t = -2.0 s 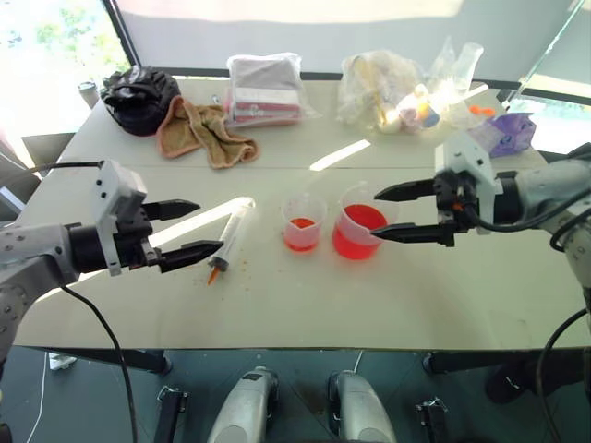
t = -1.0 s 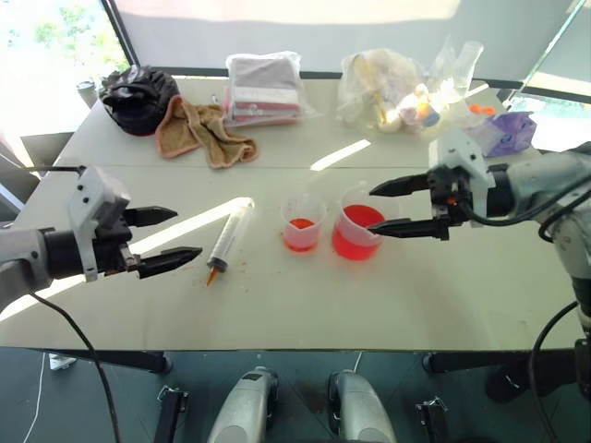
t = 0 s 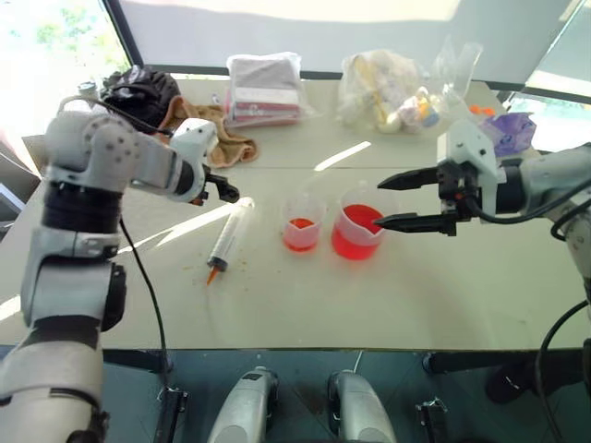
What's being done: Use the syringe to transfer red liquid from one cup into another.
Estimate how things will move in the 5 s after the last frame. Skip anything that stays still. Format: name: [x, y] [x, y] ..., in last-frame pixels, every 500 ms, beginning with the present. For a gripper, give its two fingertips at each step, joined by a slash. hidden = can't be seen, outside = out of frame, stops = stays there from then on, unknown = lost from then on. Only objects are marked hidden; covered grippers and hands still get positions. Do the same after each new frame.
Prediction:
clear syringe with orange tip: [229, 237] [229, 237] [226, 233] [218, 221] [296, 72] [401, 85] [397, 152] [394, 162] [391, 167] stops
left gripper: [205, 182]/[237, 198] [212, 207]/[253, 220] [209, 218]/[247, 228] [211, 211]/[233, 218] [300, 63]/[319, 67] [404, 66]/[429, 85] [396, 138]/[418, 158] [395, 148]/[417, 169] [391, 152]/[414, 173] [389, 154]/[411, 175] [386, 158]/[408, 179]
right gripper: [377, 186]/[371, 221] [381, 183]/[375, 220] [383, 181]/[375, 218] [383, 179]/[377, 217] [409, 138]/[391, 172] [468, 110]/[445, 135] [452, 105]/[428, 126] [431, 108]/[404, 126] [416, 114]/[401, 125] [411, 113]/[399, 121] [410, 112]/[398, 119]

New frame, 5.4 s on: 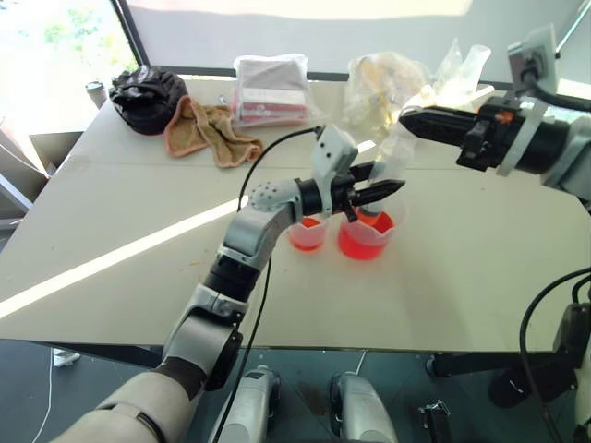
clear syringe with orange tip: [388, 171] [388, 177] [389, 182] [406, 116] [364, 81] [349, 110] [333, 138] [321, 161] [322, 164] [321, 166] [318, 173]
left gripper: [383, 162]/[405, 182] [384, 170]/[406, 191] [384, 175]/[404, 197] [404, 111]/[431, 130] [360, 78]/[389, 98] [345, 104]/[371, 123] [330, 131]/[354, 148] [319, 151]/[340, 168] [319, 154]/[341, 171] [319, 157]/[340, 174] [317, 158]/[338, 175]
right gripper: [409, 111]/[398, 118] [415, 102]/[399, 117] [431, 98]/[412, 118] [458, 156]/[445, 183] [433, 164]/[424, 194] [402, 137]/[389, 161] [370, 110]/[353, 128] [344, 89]/[323, 102] [334, 102]/[322, 110] [329, 111]/[320, 118] [325, 122]/[316, 128]

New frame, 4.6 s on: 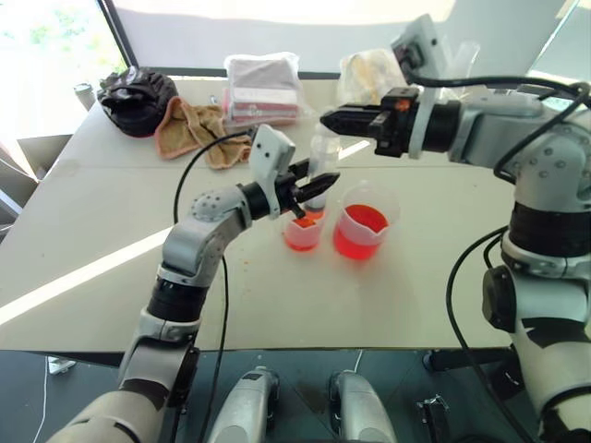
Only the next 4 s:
clear syringe with orange tip: [320, 167] [317, 174] [314, 172] [309, 160] [303, 126] [288, 119] [261, 174] [250, 208] [261, 215]
left gripper: [319, 157]/[340, 174] [316, 158]/[338, 175] [312, 155]/[334, 172] [306, 145]/[329, 161] [298, 114]/[324, 125] [279, 106]/[307, 112] [252, 159]/[276, 165] [231, 185]/[262, 193] [231, 162]/[266, 175]
right gripper: [329, 113]/[319, 119] [324, 124]/[315, 130] [320, 123]/[310, 129] [330, 128]/[314, 149] [359, 143]/[344, 166] [359, 161]/[345, 186] [354, 177]/[342, 207] [350, 187]/[341, 220] [351, 188]/[342, 222]

